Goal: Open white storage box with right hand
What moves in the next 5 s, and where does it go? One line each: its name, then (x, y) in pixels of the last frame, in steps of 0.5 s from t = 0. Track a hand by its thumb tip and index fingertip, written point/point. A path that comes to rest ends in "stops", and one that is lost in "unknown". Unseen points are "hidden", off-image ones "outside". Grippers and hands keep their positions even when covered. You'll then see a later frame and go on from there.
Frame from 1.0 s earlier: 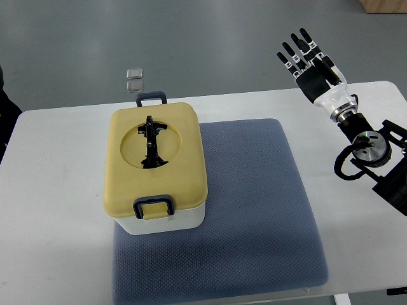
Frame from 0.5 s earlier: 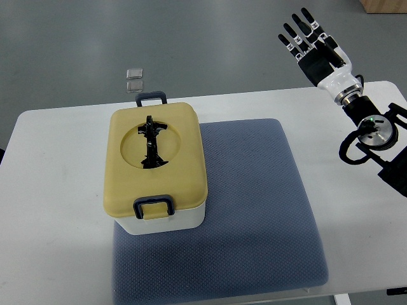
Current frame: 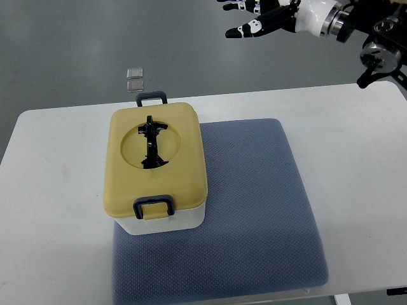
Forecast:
yellow lid with black handle: (156, 158) (156, 158) (156, 158) (156, 158) (156, 158) (156, 158) (188, 140) (228, 118) (256, 122) (265, 170) (263, 172)
right robot hand: (227, 34)/(224, 8) (173, 97)/(124, 47) (174, 115)/(126, 71) (171, 128)/(125, 86) (164, 132)/(124, 102) (156, 130)/(124, 121) (191, 112)/(162, 107) (236, 89)/(209, 85) (268, 96)/(243, 92) (277, 148)/(256, 147) (297, 106)/(281, 98)

